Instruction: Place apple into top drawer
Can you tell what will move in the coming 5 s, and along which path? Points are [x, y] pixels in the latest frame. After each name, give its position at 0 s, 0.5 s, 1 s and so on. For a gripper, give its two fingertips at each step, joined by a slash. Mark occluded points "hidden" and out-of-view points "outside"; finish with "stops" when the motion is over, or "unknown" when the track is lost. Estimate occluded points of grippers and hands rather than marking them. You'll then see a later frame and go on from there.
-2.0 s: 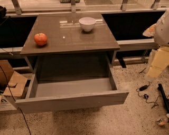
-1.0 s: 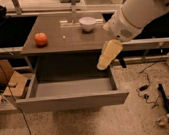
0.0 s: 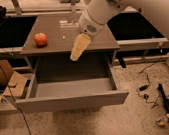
robot gripper: [73, 59]/[79, 26] [66, 56]/[74, 26] [59, 52]/[68, 25] [53, 50]/[62, 26] [50, 49]/[59, 26] [46, 49]/[54, 27] [43, 49]/[50, 28] [39, 49]/[46, 28] [36, 49]/[42, 29] [35, 47]/[39, 33] [35, 46]/[38, 35]

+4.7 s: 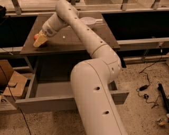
red apple: [40, 40] [42, 40] [48, 40] [54, 39] [58, 49] [62, 63] [65, 78] [70, 80] [77, 83] [82, 83] [87, 83]
robot gripper: [35, 46]/[39, 34] [37, 46]/[40, 35] [43, 46]/[46, 35] [48, 46]/[51, 34] [52, 55]/[55, 44] [56, 70]/[59, 59] [60, 84]/[62, 74] [65, 86]/[68, 77] [72, 89]/[74, 79] [77, 88]/[79, 79] [81, 88]/[83, 79]

